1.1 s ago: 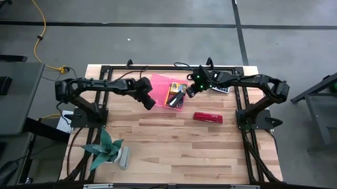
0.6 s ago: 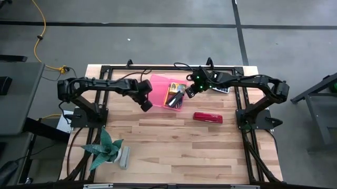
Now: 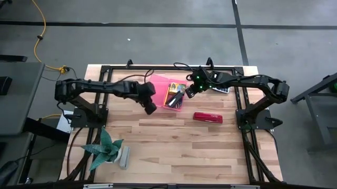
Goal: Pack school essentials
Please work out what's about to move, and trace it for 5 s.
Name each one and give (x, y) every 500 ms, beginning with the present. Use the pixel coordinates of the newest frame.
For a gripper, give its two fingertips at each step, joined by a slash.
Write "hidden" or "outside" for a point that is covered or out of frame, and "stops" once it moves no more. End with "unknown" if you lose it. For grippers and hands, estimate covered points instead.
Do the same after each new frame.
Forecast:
robot's left gripper: (150, 104)/(150, 104) (150, 102)/(150, 102) (148, 108)/(148, 108) (155, 92)/(155, 92) (151, 89)/(151, 89) (146, 96)/(146, 96) (132, 105)/(132, 105) (133, 110)/(133, 110) stops
robot's right gripper: (189, 90)/(189, 90) (188, 90)/(188, 90) (187, 90)/(187, 90) (191, 83)/(191, 83) (197, 89)/(197, 89) (201, 93)/(201, 93) (201, 95)/(201, 95) (202, 93)/(202, 93) (221, 97)/(221, 97) (225, 105)/(225, 105) (215, 106)/(215, 106)

